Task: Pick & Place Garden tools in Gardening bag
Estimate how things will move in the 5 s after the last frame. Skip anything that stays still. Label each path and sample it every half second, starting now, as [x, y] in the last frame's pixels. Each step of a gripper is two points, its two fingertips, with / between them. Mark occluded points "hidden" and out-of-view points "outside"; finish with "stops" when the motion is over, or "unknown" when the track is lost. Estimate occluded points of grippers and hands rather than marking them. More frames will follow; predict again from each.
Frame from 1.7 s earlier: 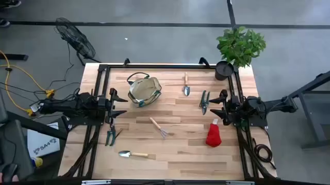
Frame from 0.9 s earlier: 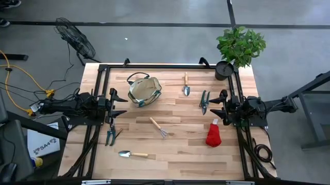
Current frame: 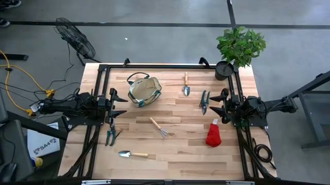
robot's right gripper: [209, 107]/[209, 99] [210, 107]/[208, 100] [210, 94]/[211, 90] [208, 101]/[211, 99] [215, 120]/[217, 116] [215, 125]/[217, 119] [212, 129]/[214, 122] [213, 132]/[215, 125] [214, 131]/[215, 128] [215, 130]/[215, 129] [206, 130]/[206, 130]

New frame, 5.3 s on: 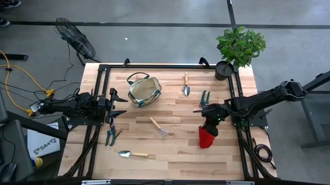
red gardening gloves: [206, 137] [193, 129] [187, 122] [186, 120] [183, 115] [182, 112] [181, 109] [180, 109] [179, 110] stops
robot's left gripper: [128, 102]/[127, 111] [128, 102]/[127, 111] [128, 102]/[126, 111] [127, 102]/[126, 111] [128, 99]/[127, 108] [141, 98]/[141, 106] [166, 97]/[167, 111] [178, 99]/[178, 114] [183, 101]/[184, 115] [183, 104]/[184, 115] [183, 108]/[183, 111]
robot's right gripper: [201, 129]/[201, 128] [194, 125]/[194, 124] [191, 119]/[191, 119] [189, 115]/[189, 115] [185, 109]/[185, 109] [185, 107]/[185, 107] stops

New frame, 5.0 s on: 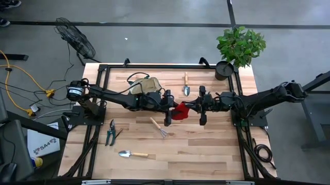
red gardening gloves: [179, 112] [179, 112] [175, 105] [164, 97] [153, 88] [143, 79] [139, 84] [135, 89] [135, 89] [135, 90] [138, 89]
robot's left gripper: [183, 108]/[183, 111] [182, 110]/[182, 111] [177, 102]/[177, 104] [157, 88]/[158, 89] [152, 83]/[153, 84] [142, 76]/[143, 77] [140, 80]/[141, 81] [139, 84]/[139, 85] [138, 85]/[139, 87] [137, 83]/[140, 89] [137, 81]/[140, 88]
robot's right gripper: [184, 105]/[184, 105] [184, 106]/[184, 105] [184, 105]/[184, 98] stops

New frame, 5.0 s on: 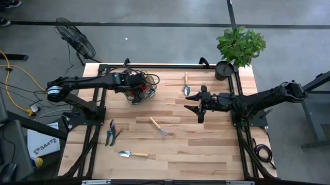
robot's left gripper: [137, 81]/[140, 88] [137, 81]/[140, 88] [138, 79]/[140, 90] [130, 82]/[135, 92] [120, 95]/[125, 103] [114, 110]/[119, 118] [105, 123]/[112, 129] [105, 132]/[113, 137] [110, 138]/[118, 142] [110, 142]/[119, 146] [111, 142]/[119, 146]

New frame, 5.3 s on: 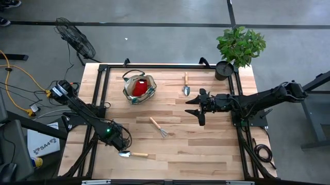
green-handled pruning shears: [111, 134] [112, 134] [113, 134] [115, 132] [126, 128] [139, 124] [152, 120] [159, 114] [163, 109] [168, 106] [170, 105]
robot's left gripper: [111, 142]/[119, 146] [112, 144]/[120, 147] [113, 144]/[119, 146] [114, 144]/[115, 145] [112, 137]/[113, 138] [133, 126]/[133, 127] [147, 119]/[147, 120] [152, 105]/[151, 105] [156, 96]/[155, 96] [161, 95]/[160, 95] [164, 95]/[163, 95]
robot's right gripper: [184, 110]/[185, 104] [184, 110]/[185, 104] [184, 110]/[185, 104] [184, 110]/[185, 104] [184, 110]/[185, 103] [184, 110]/[185, 103] [184, 110]/[184, 103] [184, 104]/[184, 97] [183, 102]/[182, 96] [169, 99]/[170, 93] [167, 103]/[168, 97]

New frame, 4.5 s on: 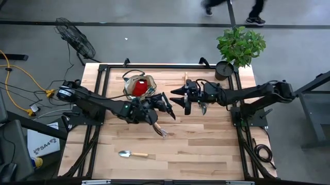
green-handled pruning shears: [168, 106] [170, 105] [172, 105] [173, 104] [173, 103] [174, 102] [174, 101] [174, 100] [177, 97] [180, 97] [183, 98]
robot's left gripper: [161, 95]/[160, 95] [164, 95]/[163, 95] [165, 94]/[164, 94] [165, 94]/[164, 94] [165, 94]/[164, 94] [165, 94]/[164, 94] [165, 94]/[163, 94] [161, 88]/[160, 90] [151, 84]/[150, 86] [152, 92]/[152, 95] [167, 96]/[168, 99]
robot's right gripper: [169, 99]/[170, 93] [167, 103]/[168, 97] [167, 100]/[168, 95] [166, 99]/[167, 95] [166, 99]/[167, 96] [167, 99]/[167, 97] [167, 99]/[167, 97] [167, 98]/[167, 96] [169, 96]/[169, 94] [174, 97]/[173, 95] [178, 99]/[178, 96]

